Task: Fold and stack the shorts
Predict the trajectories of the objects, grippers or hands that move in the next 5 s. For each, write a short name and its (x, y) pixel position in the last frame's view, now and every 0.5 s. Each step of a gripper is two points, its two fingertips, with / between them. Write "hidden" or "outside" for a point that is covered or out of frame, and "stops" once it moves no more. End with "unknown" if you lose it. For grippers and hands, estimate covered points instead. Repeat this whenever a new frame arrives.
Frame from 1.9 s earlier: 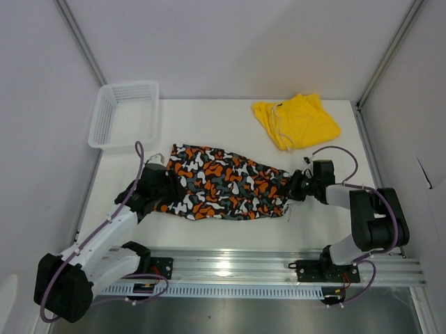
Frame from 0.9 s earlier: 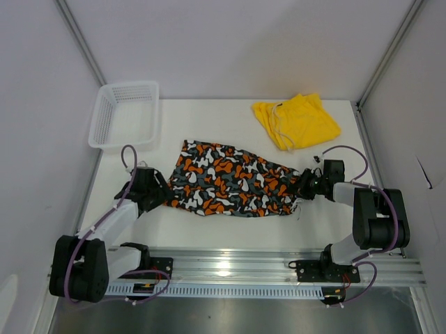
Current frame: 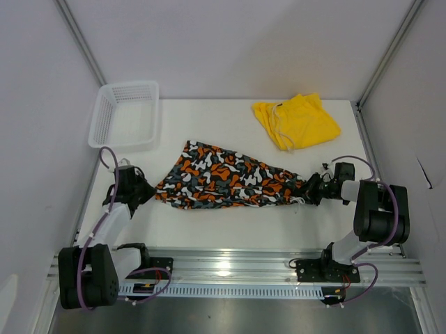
orange camouflage shorts: (225, 180) (220, 185) (220, 185) (220, 185) (222, 185) (229, 188) (231, 188) (232, 185) (234, 183) stops
robot's left gripper: (154, 190)/(154, 190) (151, 187)/(166, 178) (162, 185)/(179, 178) (160, 192)/(177, 184) (159, 195)/(177, 187) (160, 199)/(177, 191) (170, 199)/(186, 194) (190, 198)/(209, 204) (219, 213)/(230, 230) (223, 218)/(230, 233) (218, 215)/(223, 225)
robot's right gripper: (291, 195)/(291, 196) (282, 195)/(286, 199) (281, 189)/(296, 199) (278, 209)/(292, 223) (279, 212)/(279, 212) (290, 215)/(290, 215) (290, 213)/(290, 213) (296, 199)/(296, 199) stops

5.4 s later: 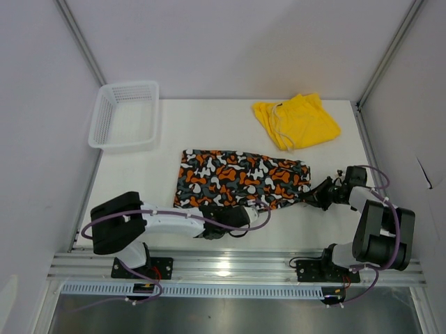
orange camouflage shorts: (236, 181) (238, 190) (237, 186) (232, 181) (234, 188) (235, 191) (232, 193) (228, 198) (223, 203) stops
robot's left gripper: (220, 220)/(220, 220) (227, 229)/(227, 229) (221, 221)/(221, 221) (210, 205)/(210, 205) (218, 222)/(218, 222) (221, 224)/(221, 224) (220, 221)/(229, 239) (241, 191)/(255, 208) (269, 186)/(281, 201) (266, 173)/(279, 182) (268, 175)/(279, 182)
robot's right gripper: (300, 198)/(300, 198) (306, 195)/(306, 195) (305, 193)/(305, 193) (298, 201)/(298, 201) (302, 190)/(308, 209) (301, 193)/(312, 210) (297, 194)/(301, 201) (284, 206)/(292, 217) (284, 203)/(295, 219) (283, 198)/(292, 214) (283, 193)/(291, 207)

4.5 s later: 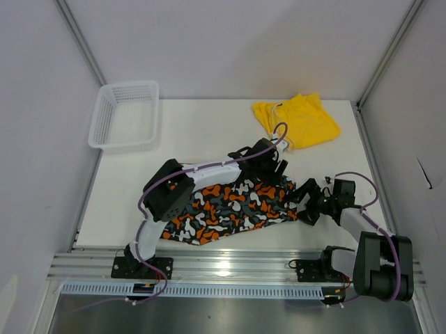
robot's right gripper: (283, 198)/(293, 214) (282, 192)/(291, 207) (286, 194)/(293, 211) (287, 198)/(291, 217) (286, 188)/(290, 206) (281, 178)/(284, 195) (286, 188)/(288, 194) (291, 197)/(294, 204) (291, 195)/(298, 213) (291, 192)/(298, 209) (287, 182)/(296, 200)

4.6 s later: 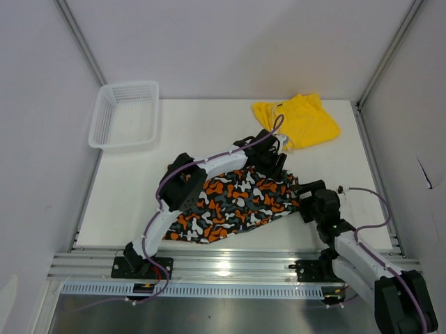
orange camouflage shorts: (222, 202) (223, 205) (224, 207) (224, 208) (226, 206) (228, 203) (226, 200) (220, 196) (226, 196) (232, 197) (235, 197)
robot's left gripper: (270, 175)/(280, 180) (270, 175)/(280, 180) (266, 179)/(277, 184) (255, 171)/(267, 178) (214, 182)/(228, 186) (199, 203)/(212, 202) (209, 197)/(219, 194) (208, 197)/(219, 194) (197, 189)/(208, 184) (198, 198)/(209, 191) (199, 192)/(209, 186)
robot's right gripper: (292, 187)/(298, 205) (287, 186)/(294, 200) (294, 201)/(295, 202) (295, 201)/(296, 202) (298, 198)/(299, 199) (299, 190)/(300, 190) (279, 164)/(281, 164) (220, 172)/(221, 171) (216, 182)/(217, 181) (284, 165)/(285, 165) (305, 191)/(306, 192)

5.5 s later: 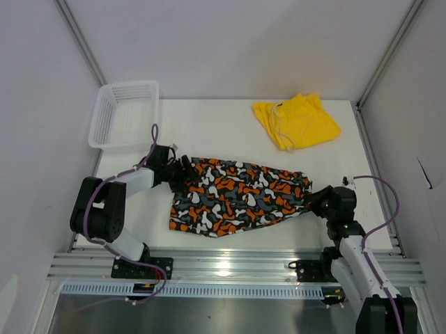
orange camouflage shorts: (233, 196) (231, 196) (230, 196) (227, 196) (221, 194) (221, 193) (224, 193) (226, 193) (226, 193) (224, 195) (222, 196)
robot's left gripper: (189, 188)/(202, 181) (220, 185)/(233, 181) (239, 197)/(240, 196) (248, 195)/(250, 194) (250, 194)/(251, 193) (250, 192)/(251, 191) (250, 192)/(252, 191) (241, 191)/(257, 184) (194, 184)/(207, 174) (181, 197)/(193, 185) (183, 198)/(194, 186)
robot's right gripper: (305, 197)/(306, 198) (299, 194)/(299, 194) (298, 188)/(299, 189) (283, 173)/(284, 173) (238, 169)/(239, 168) (238, 165)/(239, 165) (238, 164)/(239, 163) (245, 158)/(246, 157) (241, 161)/(242, 161) (214, 179)/(215, 178) (196, 199)/(205, 191)

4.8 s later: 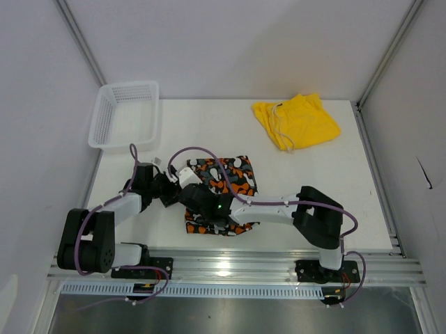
orange camouflage shorts: (222, 196) (222, 196) (222, 195) (221, 193) (221, 190) (222, 189) (222, 189) (219, 189) (212, 194) stops
robot's left gripper: (182, 198)/(194, 186) (182, 193)/(193, 182) (179, 184)/(190, 174) (180, 179)/(189, 172) (189, 183)/(198, 178) (193, 190)/(204, 188) (201, 204)/(213, 203) (197, 201)/(210, 199) (191, 177)/(205, 174) (180, 177)/(196, 174) (169, 195)/(189, 189)
robot's right gripper: (199, 193)/(202, 191) (183, 198)/(195, 188) (203, 178)/(203, 178) (202, 184)/(202, 184) (203, 175)/(204, 175) (205, 152)/(221, 148) (229, 173)/(244, 159) (237, 171)/(250, 161) (214, 216)/(235, 205) (224, 196)/(246, 192) (230, 192)/(252, 190)

